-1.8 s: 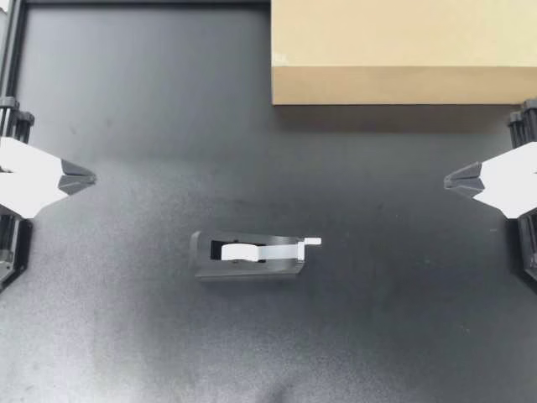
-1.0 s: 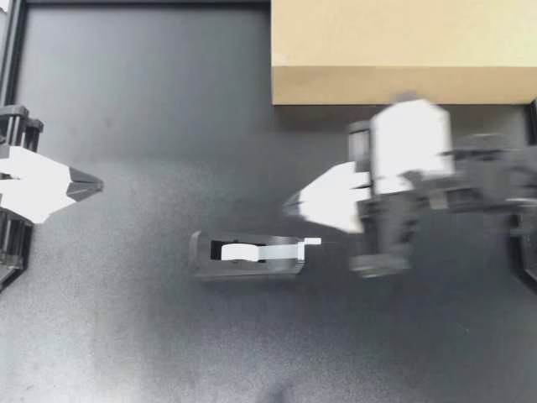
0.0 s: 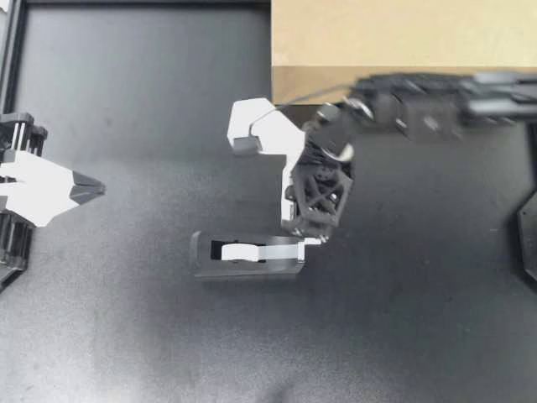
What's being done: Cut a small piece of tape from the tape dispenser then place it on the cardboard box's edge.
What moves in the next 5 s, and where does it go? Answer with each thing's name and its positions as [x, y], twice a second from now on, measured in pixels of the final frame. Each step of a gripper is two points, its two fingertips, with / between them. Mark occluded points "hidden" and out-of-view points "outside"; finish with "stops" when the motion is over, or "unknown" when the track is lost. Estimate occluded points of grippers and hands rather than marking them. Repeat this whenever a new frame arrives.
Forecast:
small piece of white translucent tape: [284, 252] [284, 252] [284, 252] [284, 252] [284, 252] [285, 253] [291, 252] [304, 251] [316, 250] [327, 243] [331, 208]
robot's left gripper: [92, 186]/[92, 186] [103, 190]/[103, 190] [104, 191]/[104, 191] [104, 191]/[104, 191] [104, 191]/[104, 191] [104, 191]/[104, 192] [104, 191]/[104, 192] [104, 192]/[104, 192] [104, 193]/[104, 194] [119, 197]/[119, 198] [165, 182]/[163, 218]
robot's right gripper: [294, 225]/[294, 225] [286, 235]/[288, 215] [284, 247]/[288, 230] [285, 253]/[289, 237] [288, 258]/[290, 247] [290, 254]/[290, 253] [300, 254]/[300, 253] [321, 250]/[321, 249] [324, 250]/[324, 249] [331, 243]/[331, 243] [338, 207]/[338, 206]

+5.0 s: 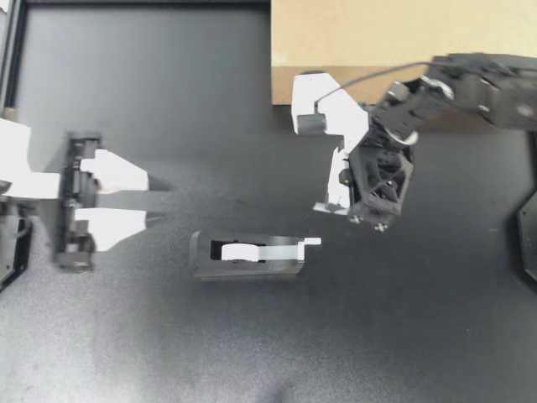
small piece of white translucent tape: [331, 208] [297, 201] [268, 207] [263, 201] [263, 201] [262, 202] [264, 192] [276, 137] [288, 81] [283, 69] [279, 60]
robot's left gripper: [165, 182]/[163, 218] [212, 180]/[213, 216] [239, 180]/[240, 217] [242, 181]/[243, 217] [246, 194]/[246, 205] [246, 199]/[246, 201] [246, 200]/[246, 202] [253, 166]/[254, 168] [268, 82]/[269, 82] [261, 62]/[262, 62] [261, 59]/[262, 58]
robot's right gripper: [338, 207]/[338, 206] [308, 203]/[308, 202] [278, 208]/[278, 207] [273, 203]/[273, 202] [273, 203]/[273, 202] [274, 204]/[274, 203] [273, 222]/[273, 187] [306, 175]/[309, 140] [337, 93]/[348, 64] [325, 63]/[328, 57] [304, 55]/[305, 54]

